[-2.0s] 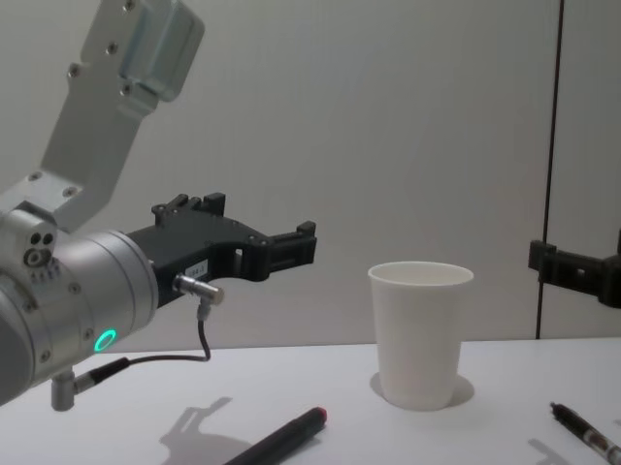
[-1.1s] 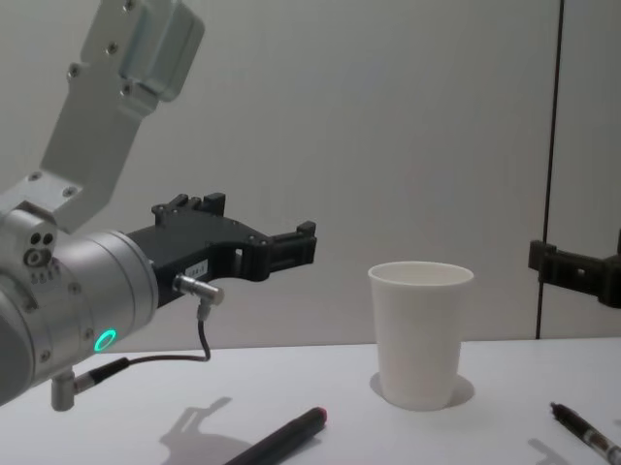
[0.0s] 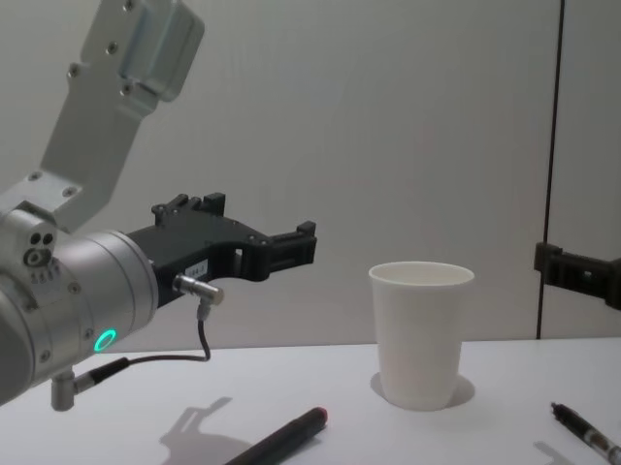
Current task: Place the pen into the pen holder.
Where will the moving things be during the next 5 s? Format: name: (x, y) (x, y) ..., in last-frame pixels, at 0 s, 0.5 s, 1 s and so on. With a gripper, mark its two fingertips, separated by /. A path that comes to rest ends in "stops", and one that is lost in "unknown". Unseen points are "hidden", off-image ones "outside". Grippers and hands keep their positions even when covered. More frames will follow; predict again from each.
right gripper: (540, 255)/(619, 241) (563, 266)/(619, 252) (582, 284)/(619, 269) (603, 303)/(619, 289) (599, 341)/(619, 325) (589, 379)/(619, 362) (575, 408)/(619, 390) (562, 430)/(619, 413) (552, 449)/(619, 432) (555, 449)/(619, 434) (557, 449)/(619, 436)

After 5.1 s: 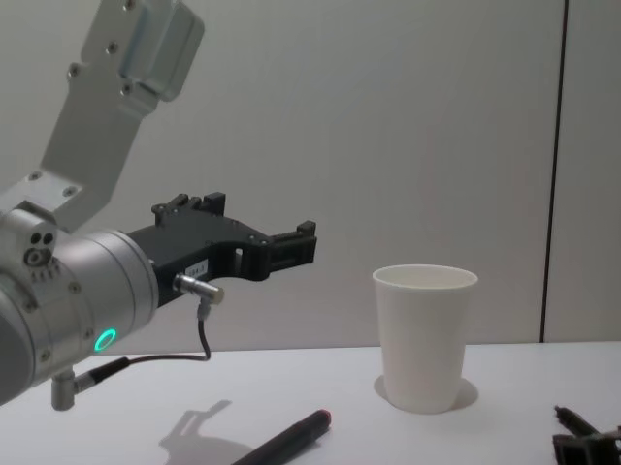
black ballpoint pen: (606, 449) (606, 449) (606, 449) (606, 449) (607, 448) (608, 447) (603, 432) (577, 357) (551, 282) (522, 213) (475, 162)
right gripper: (558, 449)/(619, 437) (562, 447)/(619, 437) (573, 446)/(619, 439) (583, 448)/(619, 440) (590, 450)/(619, 441) (595, 450)/(617, 442) (590, 435)/(612, 427) (566, 360)/(588, 352) (541, 286)/(563, 278) (513, 217)/(534, 207) (468, 166)/(488, 155)

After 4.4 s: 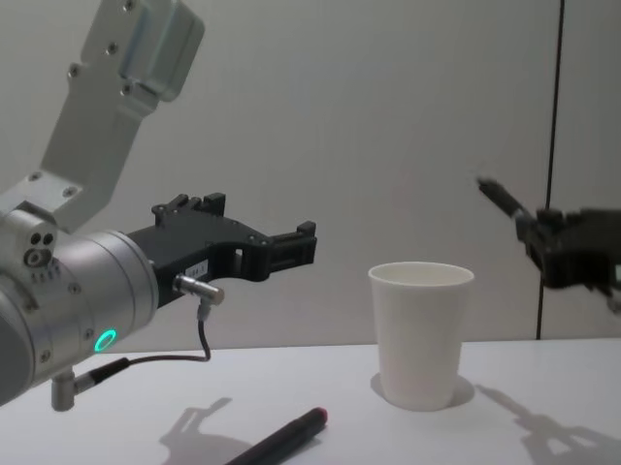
black ballpoint pen: (531, 223) (484, 172) (438, 121) (412, 128) (396, 146) (389, 157) (379, 172) (376, 192) hidden (402, 308) (403, 308)
right gripper: (522, 227)/(543, 218) (477, 176)/(497, 165) (432, 125)/(451, 112) (406, 133)/(423, 119) (390, 151)/(407, 138) (384, 163)/(401, 151) (375, 178)/(391, 168) (371, 196)/(388, 183) (355, 207)/(398, 181) (350, 201)/(415, 163) (382, 187)/(451, 153)

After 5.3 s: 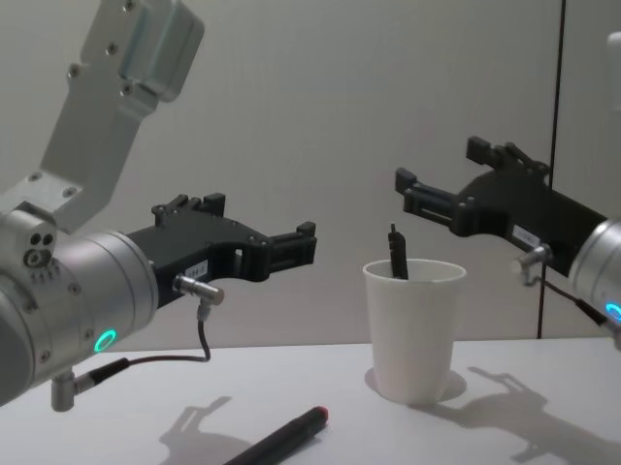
left gripper: (218, 201)/(309, 230) (218, 201)/(309, 230) (218, 201)/(309, 230) (218, 201)/(309, 230) (220, 202)/(310, 230) (212, 211)/(302, 239) (194, 236)/(285, 265) (190, 284)/(280, 318) (199, 344)/(286, 385) (206, 399)/(291, 443) (212, 425)/(297, 463)
right gripper: (401, 179)/(473, 147) (446, 199)/(523, 173) (491, 218)/(573, 200) (525, 243)/(613, 229) (533, 251)/(619, 238) stops

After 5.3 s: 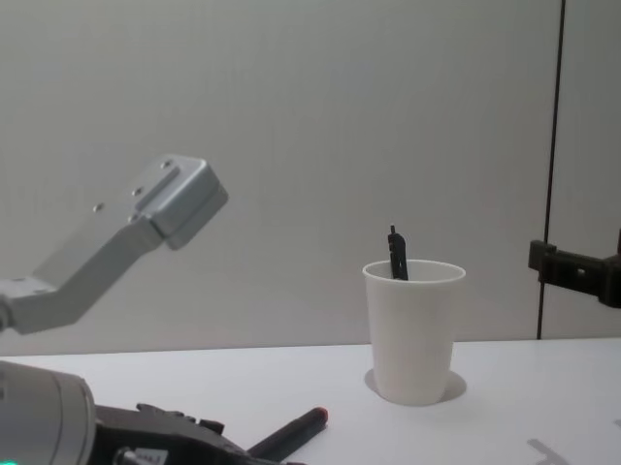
black marker with red ends: (262, 455) (262, 455) (262, 455) (262, 455) (262, 455) (262, 455) (266, 457) (276, 460) (268, 437) (269, 370) (272, 291)
left gripper: (216, 432)/(299, 463) (217, 436)/(294, 463) (217, 439)/(289, 463) (217, 443)/(284, 463) (222, 445)/(279, 463) (231, 449)/(278, 463) (243, 454)/(280, 463) (255, 457)/(274, 463) (252, 434)/(270, 445) (256, 367)/(274, 376) (262, 289)/(280, 296)

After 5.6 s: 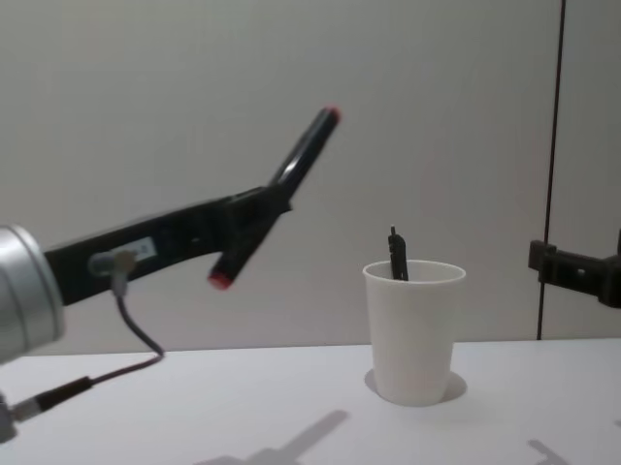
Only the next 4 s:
black marker with red ends: (276, 198) (350, 200) (383, 203) (396, 200) (400, 200) stops
left gripper: (269, 195)/(286, 200) (335, 200)/(358, 206) (366, 203)/(390, 211) (378, 200)/(402, 210) (382, 199)/(406, 208) stops
right gripper: (535, 253)/(619, 239) (535, 253)/(619, 239) (535, 253)/(619, 239) (534, 252)/(619, 239) (529, 227)/(615, 219) (532, 175)/(607, 186) (532, 119)/(591, 164) (503, 112)/(551, 179) (455, 132)/(500, 205)

